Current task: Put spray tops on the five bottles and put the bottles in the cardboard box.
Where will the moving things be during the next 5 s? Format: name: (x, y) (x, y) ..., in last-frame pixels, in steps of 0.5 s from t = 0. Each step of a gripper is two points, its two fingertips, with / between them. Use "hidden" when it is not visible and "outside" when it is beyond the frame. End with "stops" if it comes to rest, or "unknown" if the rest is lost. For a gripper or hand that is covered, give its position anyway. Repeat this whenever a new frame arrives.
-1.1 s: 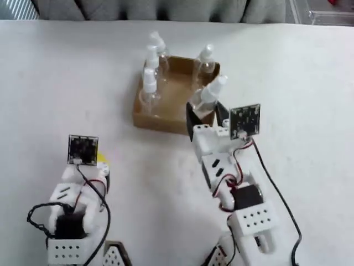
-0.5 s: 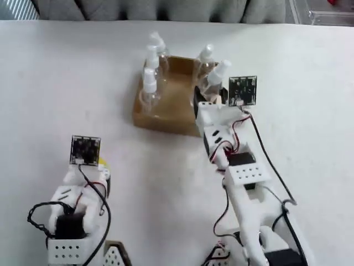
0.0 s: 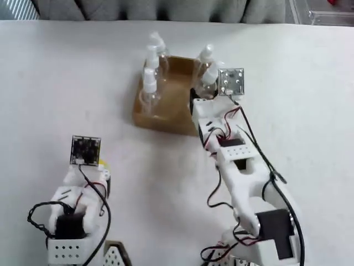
left gripper: (95, 160)/(100, 160) (95, 160)/(100, 160) (95, 160)/(100, 160) (97, 161)/(102, 161) (97, 161)/(103, 161) (97, 161)/(103, 161) (97, 161)/(103, 161) (97, 161)/(103, 161) (97, 161)/(103, 161) (98, 162)/(103, 162) (97, 173)/(102, 173)
right gripper: (192, 88)/(217, 89) (190, 88)/(215, 86) (190, 88)/(215, 86) (194, 89)/(218, 88) (195, 90)/(219, 89) (193, 90)/(229, 88) (200, 93)/(240, 92) (214, 96)/(249, 99) (230, 114)/(248, 116) (231, 148)/(240, 149) (226, 173)/(235, 174)

